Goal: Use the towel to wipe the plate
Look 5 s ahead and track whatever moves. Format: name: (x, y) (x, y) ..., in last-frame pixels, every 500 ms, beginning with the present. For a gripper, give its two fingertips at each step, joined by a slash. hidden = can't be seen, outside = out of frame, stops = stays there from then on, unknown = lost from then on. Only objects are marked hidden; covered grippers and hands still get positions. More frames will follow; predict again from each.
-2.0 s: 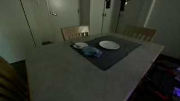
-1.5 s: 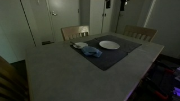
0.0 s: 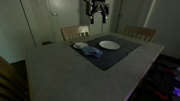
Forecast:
blue towel: (92, 52) (92, 52) (92, 52) (92, 52) (92, 52) (92, 52) (91, 51) (91, 51) (91, 51) (90, 45) (93, 38)
gripper: (103, 23)/(92, 24) (101, 32)/(91, 34) (100, 34)/(90, 36) (98, 38)/(89, 40) (94, 44)/(86, 46) (96, 50)/(88, 52) (95, 52)/(89, 54) (93, 53)/(91, 53) (92, 52)/(91, 52) (91, 46)/(90, 46) (94, 39)/(93, 39)

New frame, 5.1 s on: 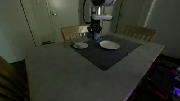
blue towel: (94, 37) (100, 37) (106, 37) (109, 40) (112, 43) (110, 44) (109, 44) (107, 45) (107, 43) (109, 43) (109, 45)
gripper: (95, 39)/(94, 39) (101, 37)/(100, 37) (108, 38)/(107, 39) (112, 42)/(111, 42) (113, 44)/(112, 44) (114, 46)/(113, 46) (111, 46)/(110, 47) (107, 47)/(106, 47) (107, 45)/(106, 44) (110, 42)/(109, 42) (109, 45)/(108, 45)

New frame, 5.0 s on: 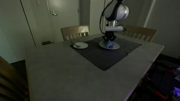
blue towel: (109, 45) (109, 46) (114, 46) (110, 45) (107, 45) (108, 45) (110, 44) (106, 44) (103, 44) (99, 44) (95, 48)
gripper: (109, 45)/(108, 45) (109, 48)/(108, 48) (115, 47)/(114, 47) (111, 45)/(110, 45) (107, 45)/(106, 45) (106, 47)/(105, 46) (112, 45)/(111, 45) (105, 44)/(104, 44) (103, 45)/(102, 45) (97, 43)/(96, 43) (92, 47)/(91, 47)

